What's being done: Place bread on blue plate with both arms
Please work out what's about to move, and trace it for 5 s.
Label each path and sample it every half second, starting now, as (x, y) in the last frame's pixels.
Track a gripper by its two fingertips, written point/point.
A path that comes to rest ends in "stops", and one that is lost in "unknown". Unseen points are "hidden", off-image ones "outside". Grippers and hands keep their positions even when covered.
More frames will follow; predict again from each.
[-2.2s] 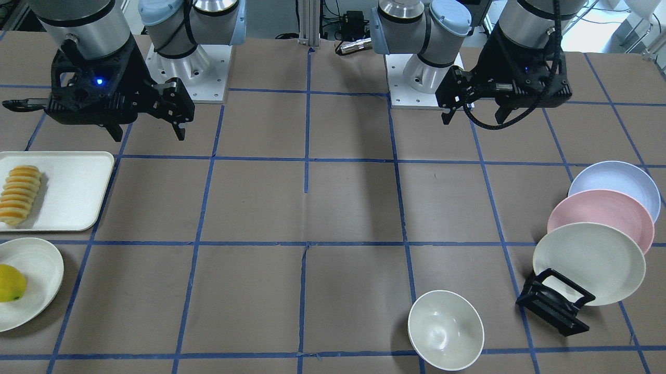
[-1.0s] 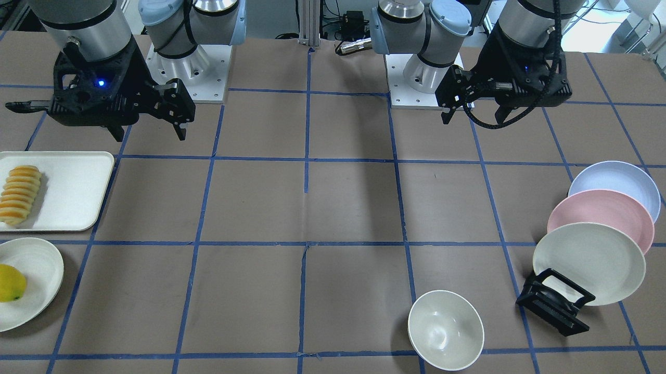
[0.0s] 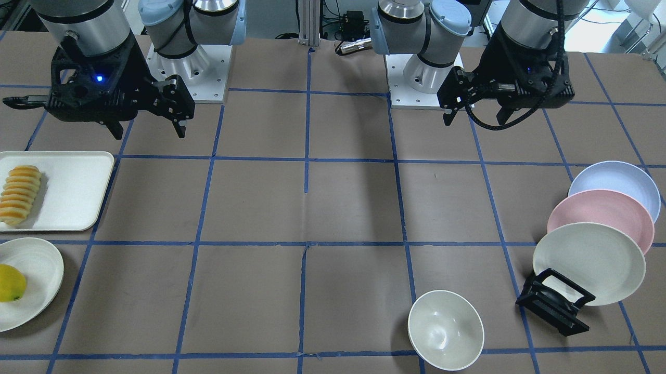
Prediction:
robot's left gripper: (496, 122)/(448, 123) (496, 122)/(448, 123) (500, 123)/(451, 123) (558, 131)/(511, 135) (638, 125)/(601, 139) outside/(650, 142) outside outside/(662, 182) outside/(648, 190) (662, 177)/(641, 186) (655, 178)/(641, 185)
robot's right gripper: (180, 134)/(123, 135) (180, 134)/(123, 135) (180, 134)/(123, 136) (175, 136)/(118, 138) (115, 143)/(57, 147) (43, 152)/outside (5, 161)/outside (13, 175)/outside (22, 186)/outside (31, 191)/outside (34, 195)/outside

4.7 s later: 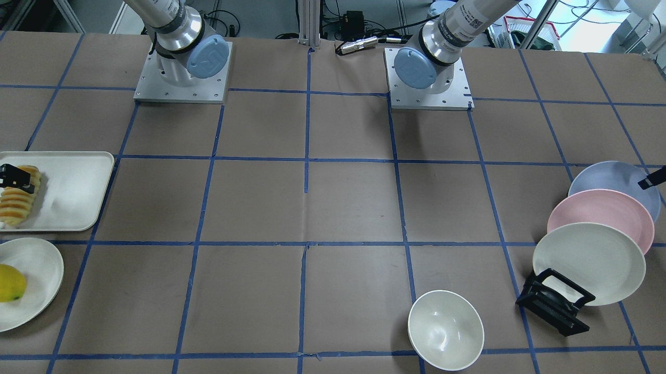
ridged yellow bread loaf: (20, 194) (20, 194) (20, 194) (18, 194) (16, 194) (13, 192) (12, 185) (12, 179) (19, 178) (33, 178) (70, 186)
blue plate: (615, 194) (613, 190) (611, 186) (616, 180) (621, 170) (628, 147) (608, 159) (571, 177) (451, 223) (354, 256) (326, 249)
robot's left gripper: (660, 177)/(640, 185) (653, 179)/(641, 184) (643, 180)/(643, 180) (648, 177)/(648, 177) (659, 160)/(659, 160) outside outside (620, 158)/(620, 158) (489, 212)/(489, 212) (386, 235)/(386, 235) (350, 228)/(350, 228)
robot's right gripper: (34, 193)/outside (34, 196)/outside (33, 196)/outside (31, 196)/outside (20, 198)/(11, 199) (15, 195)/(11, 195) (11, 189)/(6, 189) (13, 182)/(7, 183) (12, 176)/(6, 177) (35, 182)/(29, 183) (76, 190)/(70, 191)

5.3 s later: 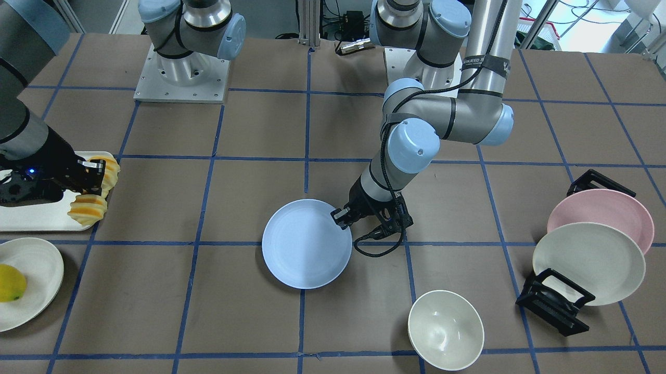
ridged yellow bread loaf: (95, 191) (149, 205) (203, 219) (258, 233) (277, 241) (294, 248) stops
robot's left gripper: (343, 226)/(343, 226) (340, 227)/(340, 227) (358, 229)/(333, 241) (419, 228)/(383, 242) (492, 194)/(448, 203) (484, 157)/(438, 162) (482, 144)/(437, 149) (484, 137)/(437, 137) stops
robot's right gripper: (98, 194)/(92, 194) (134, 199)/(128, 200) (197, 215)/(192, 216) (257, 234)/(252, 234) (302, 245)/(297, 245) (308, 242)/(289, 241) (293, 239)/(250, 241) (219, 186)/(162, 192) (193, 137)/(135, 141) (188, 142)/(135, 144) (160, 139)/(105, 138)

